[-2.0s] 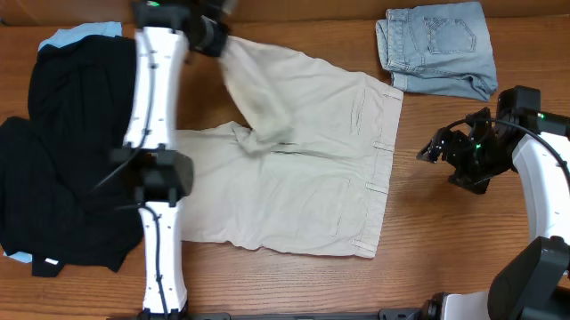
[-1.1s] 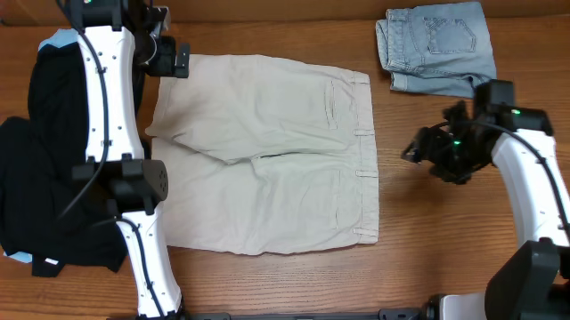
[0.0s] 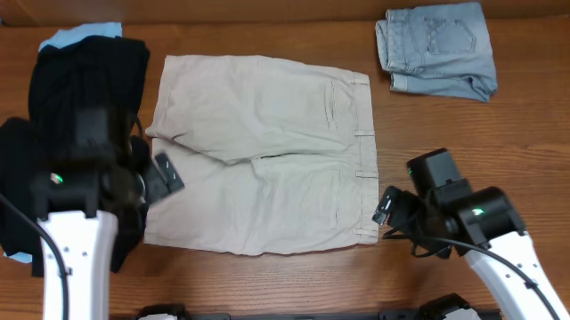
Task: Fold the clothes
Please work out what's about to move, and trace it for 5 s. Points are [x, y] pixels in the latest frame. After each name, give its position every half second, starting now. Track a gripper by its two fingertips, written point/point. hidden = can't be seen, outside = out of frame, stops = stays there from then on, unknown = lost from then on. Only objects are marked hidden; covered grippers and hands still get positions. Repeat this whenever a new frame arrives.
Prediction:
beige shorts: [263, 155] [263, 155] [263, 155] [263, 155] [263, 155] [263, 155] [263, 155] [264, 153] [269, 143] [277, 147] [284, 151]
robot's left gripper: [124, 209]/[171, 180] [156, 254]/[180, 216] [161, 250]/[178, 219] [159, 245]/[166, 228] [164, 236]/[164, 236] [170, 233]/[170, 233] [174, 239]/[174, 239] [173, 234]/[174, 234] [160, 191]/[160, 191] [150, 195]/[150, 195] [148, 173]/[148, 172]
robot's right gripper: [378, 213]/[421, 235] [371, 215]/[412, 237] [370, 213]/[411, 235] [370, 213]/[411, 235] [368, 211]/[408, 232] [349, 236]/[379, 251] [351, 239]/[371, 250] [366, 237]/[367, 238] [400, 202]/[400, 203] [422, 215]/[422, 215] [417, 199]/[417, 199]

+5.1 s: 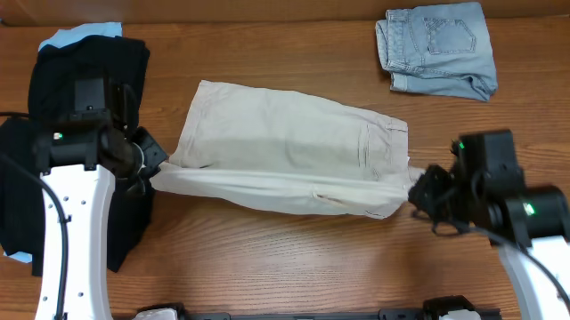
beige shorts: [285, 152] [286, 147] [287, 143] [289, 142] [289, 142] [289, 142] [289, 142] [289, 142] [284, 141] [270, 143] [305, 148]
robot's left gripper: [150, 169]/[150, 169] [166, 120]/[167, 120] [187, 107]/[189, 106] [165, 125]/[201, 106] [165, 136]/[207, 131] [180, 140]/[218, 139] [195, 143]/[199, 143] [195, 141]/[196, 141] [196, 142]/[196, 142] [202, 144]/[202, 144] [221, 145]/[223, 144]
robot's right gripper: [414, 193]/[415, 193] [400, 141]/[400, 142] [399, 119]/[400, 119] [387, 118]/[423, 136] [385, 137]/[427, 150] [383, 141]/[422, 151] [398, 126]/[430, 138] [391, 140]/[416, 155] [363, 145]/[380, 156] [361, 156]/[363, 158] [412, 163]/[415, 165]

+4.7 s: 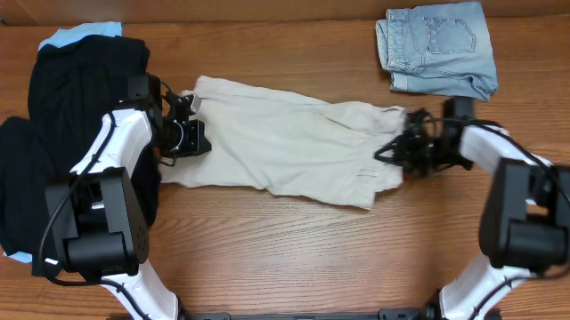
beige shorts: [281, 144] [321, 151] [335, 156] [338, 161] [335, 153] [308, 136] [283, 136] [274, 142] [269, 144] stops
robot's left gripper: [211, 147]/[212, 147] [226, 137]/[228, 137] [243, 129]/[245, 129] [252, 137]/[252, 137] [248, 143]/[248, 143] [248, 143]/[248, 143] [247, 144]/[249, 144] [213, 132]/[217, 132] [179, 102]/[192, 100] stops
robot's right gripper: [381, 157]/[384, 159] [416, 174]/[419, 176] [431, 166]/[434, 169] [430, 173]/[434, 175] [423, 157]/[427, 158] [348, 112]/[351, 114] [291, 116]/[294, 118] [284, 120]/[288, 121] [226, 169]/[261, 167] [297, 151]/[299, 151] [299, 187]/[302, 187]

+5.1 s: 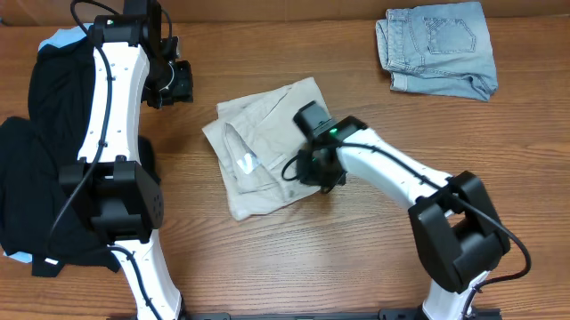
beige shorts: [271, 148] [297, 137] [297, 137] [297, 137] [309, 135] [315, 134] [315, 134] [314, 133] [320, 129] [328, 124] [335, 118]
robot's right gripper: [308, 180]/[313, 181] [343, 135]/[370, 140] [292, 139]/[318, 147] [295, 176]/[323, 182] [348, 150]/[375, 159] [346, 158]/[370, 172] [331, 176]/[353, 197] [305, 172]/[327, 195] [323, 170]/[350, 191] [375, 146]/[402, 170] [359, 137]/[380, 165]

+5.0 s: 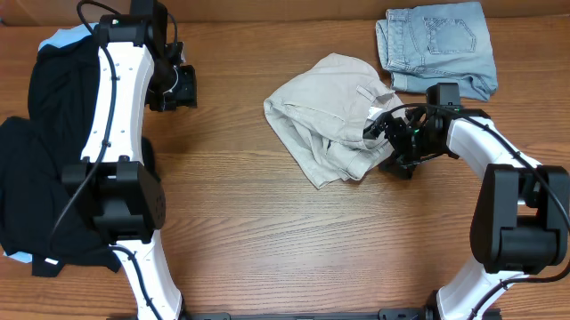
beige shorts: [335, 118] [335, 118] [335, 118] [334, 118] [334, 116] [333, 116] [334, 116] [338, 136] [345, 157] [345, 157] [342, 152]
robot's right gripper: [359, 137]/[380, 165] [379, 133]/[400, 163] [344, 145]/[374, 166] [344, 147]/[371, 170] [335, 159]/[357, 184] [339, 131]/[365, 155] [347, 134]/[354, 139] [357, 154]/[359, 155] [343, 206]/[360, 218] [358, 199]/[395, 224] [346, 192]/[375, 220]

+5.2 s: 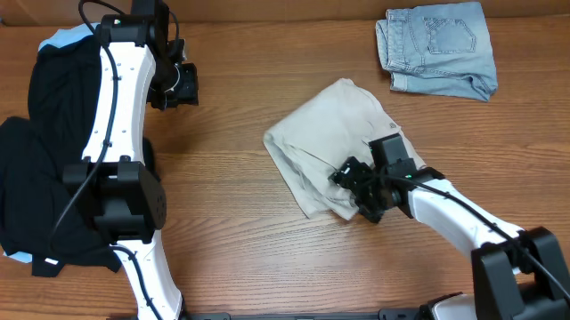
beige shorts: [340, 148] [330, 136] [329, 135] [336, 137] [343, 142] [337, 137] [328, 125] [326, 123] [326, 127] [327, 122] [330, 112]
robot's right gripper: [330, 178]/[355, 205] [331, 179]/[334, 182] [340, 164]/[344, 167] [365, 80]/[369, 82] [358, 143]/[364, 146] [345, 179]/[348, 181] [329, 90]/[331, 91] [311, 128]/[313, 128] [321, 169]/[345, 181] [319, 162]/[339, 178] [334, 149]/[335, 150]

